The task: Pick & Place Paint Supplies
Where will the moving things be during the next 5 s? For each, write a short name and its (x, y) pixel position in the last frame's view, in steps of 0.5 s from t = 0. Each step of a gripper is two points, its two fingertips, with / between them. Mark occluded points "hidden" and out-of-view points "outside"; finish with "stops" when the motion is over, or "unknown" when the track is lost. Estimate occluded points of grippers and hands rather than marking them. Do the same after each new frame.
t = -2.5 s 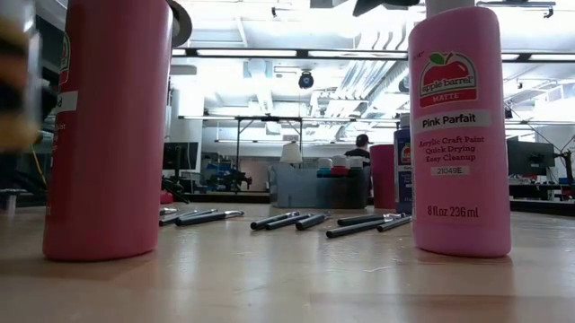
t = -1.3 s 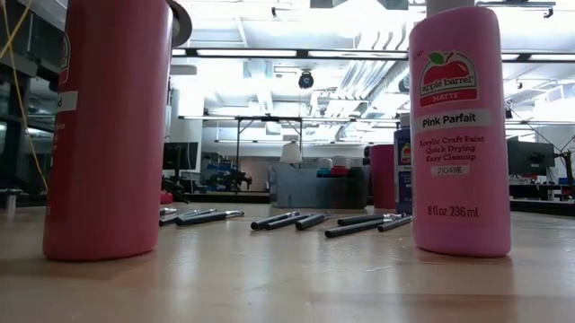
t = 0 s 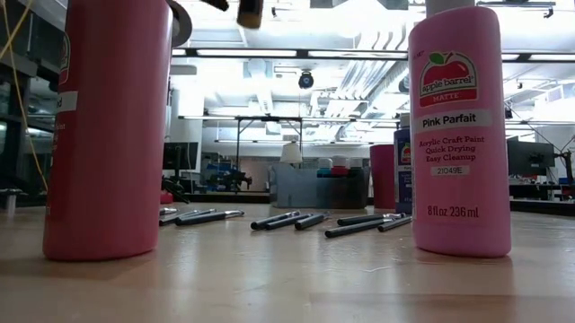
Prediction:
small yellow paint bottle: (252, 2) (295, 61) (311, 116) (318, 145) (323, 168) (325, 179) stops
robot's left gripper: outside (195, 7)/(189, 9) (195, 5)/(187, 10) (195, 5)/(187, 10) (193, 7)/(184, 12) (193, 7)/(184, 12) (193, 7)/(184, 12) (193, 7)/(184, 12) (195, 3)/(185, 4) outside outside
robot's right gripper: outside (290, 42)/(299, 45) (303, 101)/(312, 104) (306, 134)/(316, 136) (315, 154)/(326, 155) (316, 160)/(327, 161) (314, 159)/(329, 161) (334, 118)/(350, 124) (405, 89)/(421, 95) (410, 115)/(425, 117) (403, 128)/(417, 130)

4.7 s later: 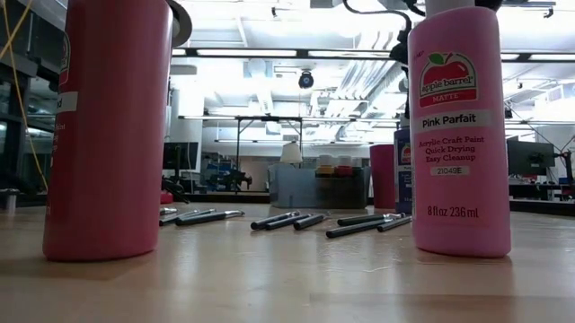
blue paint bottle: (410, 164) (403, 164) (400, 164) (399, 164) (398, 164) (392, 161) (355, 114) (313, 102) (300, 142) (306, 165) (307, 167)
robot's right gripper: (409, 119)/(423, 121) (399, 127)/(411, 128) (397, 120)/(408, 123) (385, 108)/(401, 115) (383, 123)/(399, 128) (388, 125)/(396, 127) (350, 64)/(357, 71) (306, 60)/(314, 64) (297, 112)/(305, 115) (304, 138)/(313, 139) (304, 139)/(313, 141)

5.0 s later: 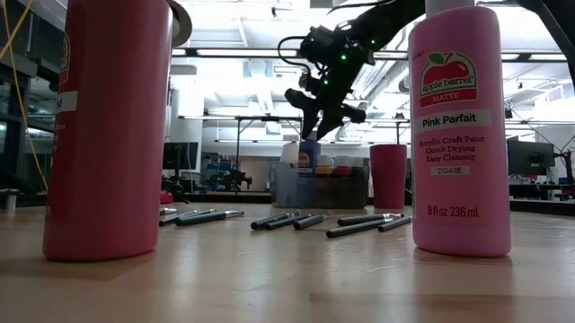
pink paint bottle: (459, 120) (459, 120) (459, 120) (459, 120) (459, 120) (459, 120) (452, 120) (441, 119) (430, 118) stops
robot's left gripper: outside outside outside outside outside outside outside (171, 6)/outside (175, 13)/(163, 2) (179, 19)/(167, 9) (179, 19)/(167, 9)
robot's right gripper: (304, 139)/(313, 141) (301, 139)/(311, 141) (296, 133)/(313, 139) (325, 96)/(342, 105) (407, 45)/(416, 65) (455, 4)/(435, 47) (464, 10)/(432, 60) outside/(435, 22) outside/(406, 26) outside/(396, 33) outside/(392, 50)

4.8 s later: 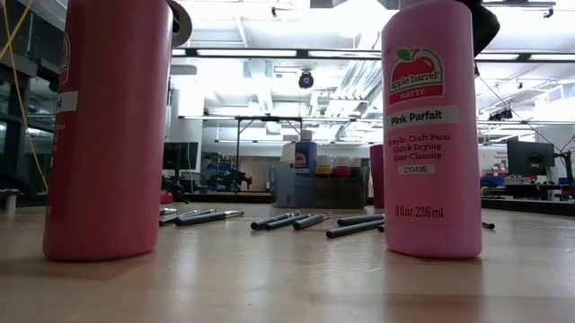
small yellow paint bottle: (323, 179) (323, 179) (323, 179) (323, 179) (323, 179) (323, 179) (331, 179) (334, 179) stops
pink paint bottle: (431, 117) (433, 109) (388, 109) (342, 109) (302, 108) (299, 144) (307, 158) (311, 162) stops
robot's right gripper: outside/(393, 38) outside/(384, 34) outside/(316, 13) (282, 43)/(289, 51) (295, 73)/(302, 77) (290, 112)/(297, 114) (298, 127)/(306, 129) (301, 131)/(310, 134) (303, 134)/(313, 137) (301, 135)/(312, 138) (298, 121)/(315, 127)

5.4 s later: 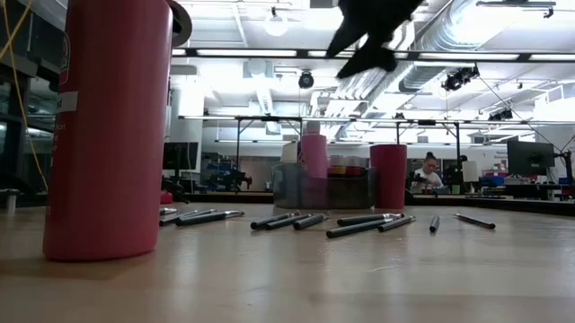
red paint bottle: (111, 111) (111, 111) (111, 111) (111, 111) (111, 111) (111, 111) (111, 111) (111, 111) (116, 107) (142, 85) (205, 71)
robot's left gripper: (181, 20)/(169, 14) (181, 21)/(170, 13) (181, 30)/(167, 18) (163, 0)/outside outside outside outside outside outside outside outside
robot's right gripper: (328, 55)/(338, 76) (392, 12)/(388, 51) (448, 49)/(438, 84) (459, 60)/(450, 92) stops

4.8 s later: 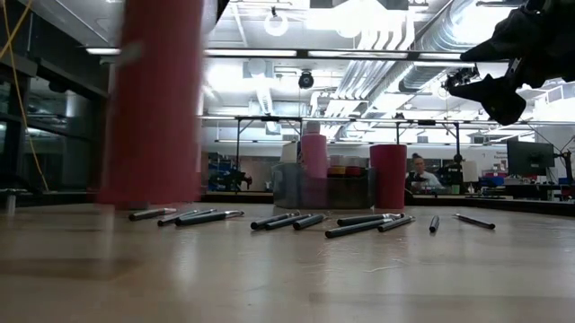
red paint bottle: (157, 72) (276, 71) (281, 91) (283, 116) (285, 141) (287, 161) (287, 165) stops
robot's left gripper: outside (289, 11)/(287, 6) (286, 49)/(287, 48) (293, 94)/(294, 93) (296, 120)/(297, 120) (292, 123)/(293, 123) (290, 123)/(292, 125) (281, 114)/(284, 115) (272, 75)/(274, 74) (225, 61)/(217, 56) (172, 73)/(170, 65)

